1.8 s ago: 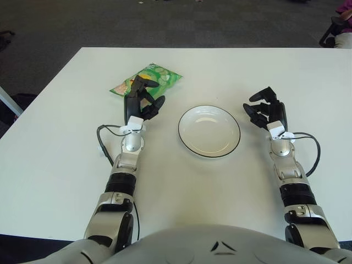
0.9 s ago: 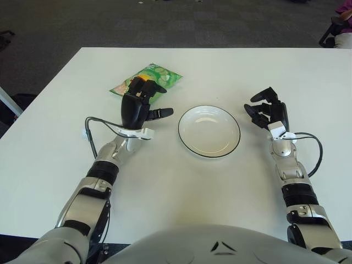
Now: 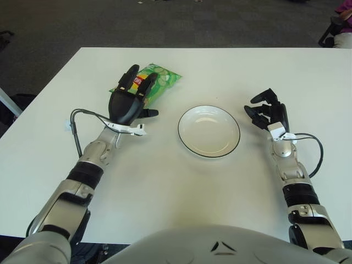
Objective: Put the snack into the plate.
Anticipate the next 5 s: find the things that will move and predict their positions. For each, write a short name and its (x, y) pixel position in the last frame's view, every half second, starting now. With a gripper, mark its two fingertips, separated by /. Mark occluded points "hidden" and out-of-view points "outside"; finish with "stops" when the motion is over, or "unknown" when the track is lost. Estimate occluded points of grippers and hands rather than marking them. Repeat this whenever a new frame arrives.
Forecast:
left gripper: (158, 113)/(156, 73) (151, 121)/(153, 77) (144, 126)/(150, 80) (137, 118)/(144, 73) (135, 111)/(140, 67) (134, 110)/(139, 67) (131, 111)/(140, 68) (131, 112)/(141, 70) (132, 111)/(139, 70) (134, 109)/(137, 69) (137, 107)/(139, 67)

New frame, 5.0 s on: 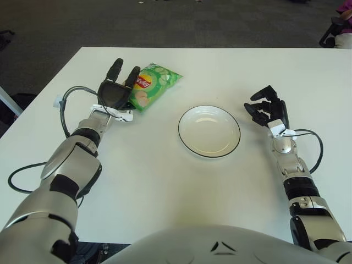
green chip bag: (147, 86) (151, 85) (152, 84) (153, 84) (151, 85) (152, 84) (154, 84) (159, 83) (167, 87) (174, 93) (177, 95)
left gripper: (137, 107)/(139, 67) (142, 106)/(145, 68) (147, 106)/(149, 76) (149, 107)/(150, 82) (148, 106)/(149, 82) (149, 103)/(149, 81) (151, 99)/(149, 80) (155, 92)/(147, 75) (159, 91)/(149, 74) (164, 93)/(156, 75) (172, 94)/(162, 78)

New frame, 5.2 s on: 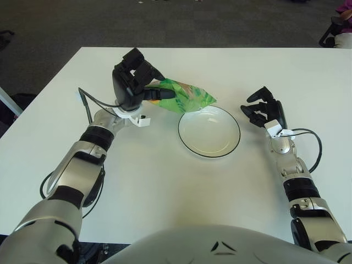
green chip bag: (178, 96) (178, 104) (173, 109) stops
left gripper: (175, 95)/(164, 79) (172, 109)/(164, 92) (166, 122)/(163, 100) (171, 116)/(170, 91) (166, 116)/(176, 82) (146, 127)/(169, 84) (142, 128)/(166, 81) (143, 125)/(167, 77) (146, 124)/(167, 79) (147, 126)/(169, 82) (146, 131)/(170, 89)

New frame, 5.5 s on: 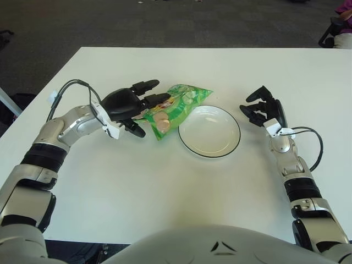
green chip bag: (173, 109) (173, 109) (173, 108) (175, 106) (179, 103) (181, 103) (182, 103) (183, 103) (184, 100) (187, 96) (198, 85)
left gripper: (145, 135)/(171, 96) (150, 134)/(172, 94) (152, 132)/(172, 93) (156, 124)/(173, 85) (159, 119)/(173, 85) (161, 117)/(172, 89) (163, 115)/(172, 93) (165, 114)/(172, 95) (166, 111)/(171, 92) (168, 107)/(173, 89) (177, 97)/(180, 80)

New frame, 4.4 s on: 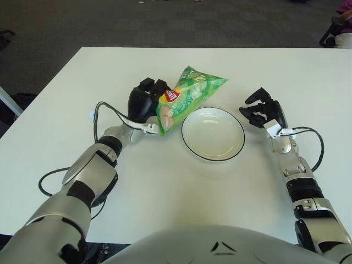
green chip bag: (185, 98) (196, 87) (207, 85) (212, 99) (210, 114) (206, 118) (206, 119) (209, 123) (216, 124) (216, 106) (210, 114)
left gripper: (167, 109)/(172, 91) (175, 99)/(178, 82) (184, 96)/(188, 78) (189, 106)/(197, 89) (189, 118)/(202, 100) (185, 120)/(203, 102) (182, 121)/(211, 97) (177, 128)/(216, 101) (177, 127)/(223, 93) (176, 112)/(217, 70) (169, 114)/(209, 76)

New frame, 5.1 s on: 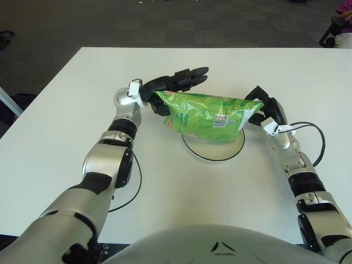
green chip bag: (208, 116) (210, 117) (212, 117) (222, 123) (225, 126) (229, 131) (225, 133) (220, 133) stops
white plate with dark rim: (213, 134) (213, 134) (213, 134) (218, 134) (224, 132) (231, 131) stops
left gripper: (168, 114)/(207, 78) (170, 122)/(210, 82) (174, 121)/(213, 78) (188, 133)/(224, 81) (194, 138)/(230, 87) (201, 139)/(235, 91) (184, 134)/(225, 105) (174, 135)/(214, 111) (178, 129)/(201, 81) (182, 123)/(189, 52) (185, 117)/(177, 23)

